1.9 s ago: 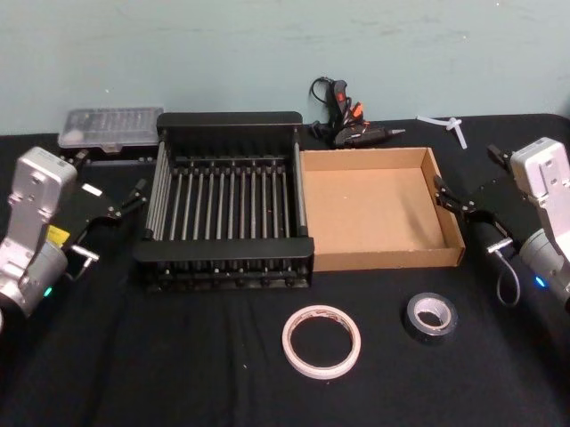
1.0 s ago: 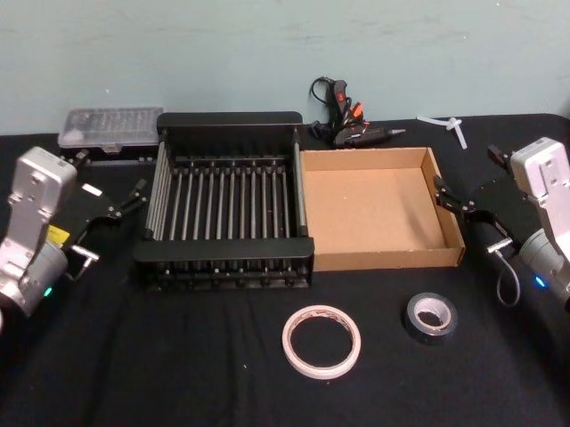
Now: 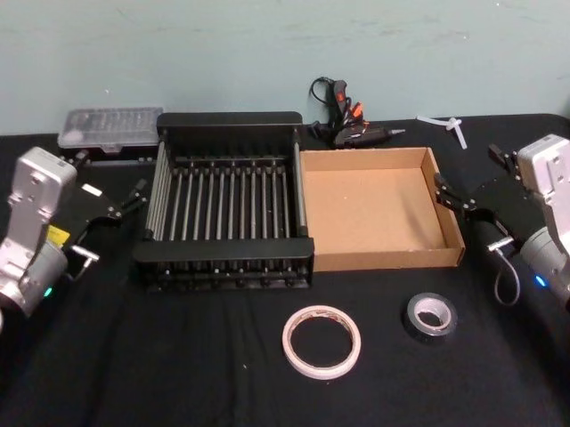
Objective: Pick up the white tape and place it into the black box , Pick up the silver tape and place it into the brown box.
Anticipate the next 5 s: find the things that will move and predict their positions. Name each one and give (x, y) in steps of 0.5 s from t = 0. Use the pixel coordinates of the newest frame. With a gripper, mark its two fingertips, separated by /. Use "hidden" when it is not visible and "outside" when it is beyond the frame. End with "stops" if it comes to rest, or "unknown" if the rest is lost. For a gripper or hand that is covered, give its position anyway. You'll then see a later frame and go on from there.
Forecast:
silver tape roll: (431, 318) (431, 318) (431, 318) (431, 318) (431, 318) (431, 318) (431, 318) (431, 318) (432, 315) (437, 313) (440, 308)
robot's right gripper: (435, 170)/(486, 145) (434, 174)/(485, 153) (433, 199)/(483, 176) (434, 249)/(483, 225) (429, 286)/(476, 261) (427, 297)/(472, 273) (424, 302)/(469, 278) (425, 302)/(470, 279) (429, 299)/(464, 281) (441, 294)/(454, 287) (445, 293)/(453, 289)

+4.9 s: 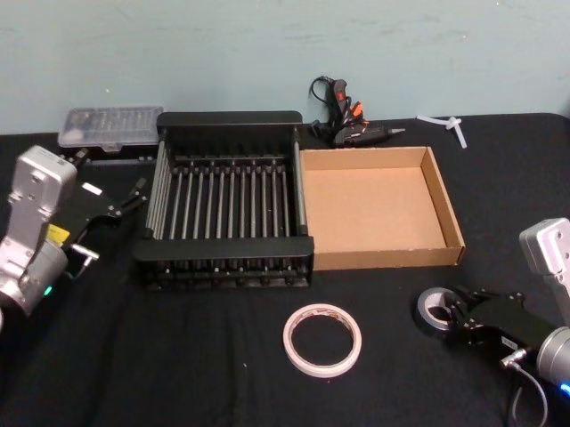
silver tape roll: (441, 312) (438, 292) (430, 252) (411, 211) (392, 197) (374, 197) (371, 201) stops
robot's right gripper: (445, 293)/(453, 289) (443, 280)/(450, 276) (438, 231)/(445, 227) (420, 184)/(428, 181) (389, 169)/(397, 166) (373, 175)/(380, 172) (373, 174)/(380, 171) (362, 177)/(389, 166) (354, 181)/(397, 164) (357, 177)/(400, 159) (358, 191)/(402, 167)

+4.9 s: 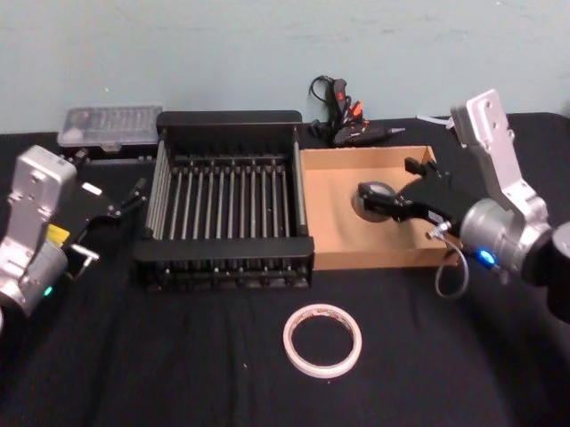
robot's right gripper: (359, 184)/(403, 162) (355, 244)/(396, 213) (339, 304)/(377, 268) (325, 328)/(361, 288) (318, 331)/(354, 292) (315, 338)/(350, 299) (313, 338)/(349, 300) (315, 336)/(348, 301) (323, 328)/(340, 309) (327, 324)/(338, 313) (329, 323)/(337, 314)

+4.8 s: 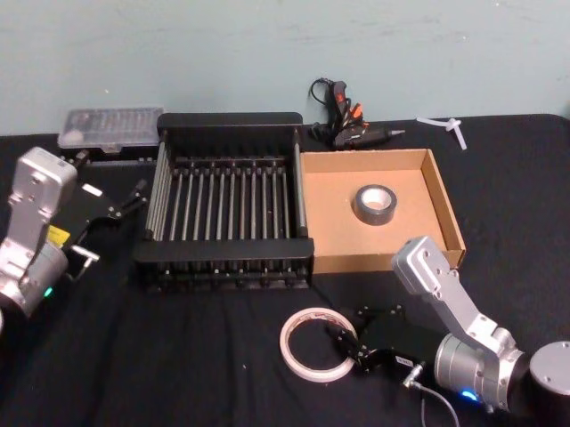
white tape roll: (319, 345) (321, 340) (323, 335) (322, 328) (320, 311) (314, 280) (297, 225) (270, 184) (250, 183) (242, 186) (249, 205)
robot's right gripper: (328, 324)/(337, 314) (330, 322)/(337, 315) (333, 304)/(337, 300) (331, 294)/(336, 289) (329, 277)/(333, 272) (324, 243)/(329, 238) (307, 184)/(312, 180) (280, 145)/(285, 141) (259, 148)/(264, 145) (256, 159)/(260, 155) (249, 161)/(263, 151)

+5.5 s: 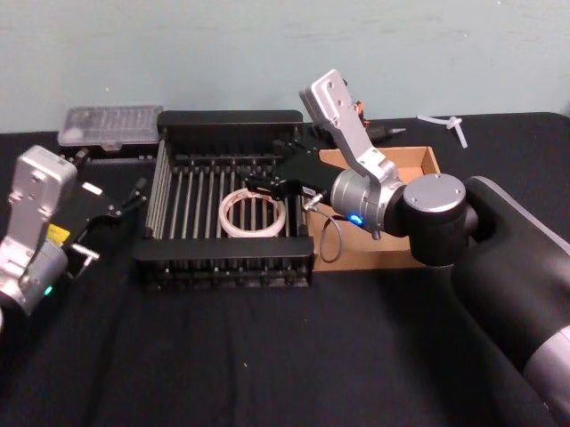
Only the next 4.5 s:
robot's right gripper: (239, 167)/(271, 144) (236, 170)/(275, 142) (258, 146)/(299, 119) (340, 125)/(386, 101) (394, 155)/(443, 135) (399, 176)/(447, 158) stops

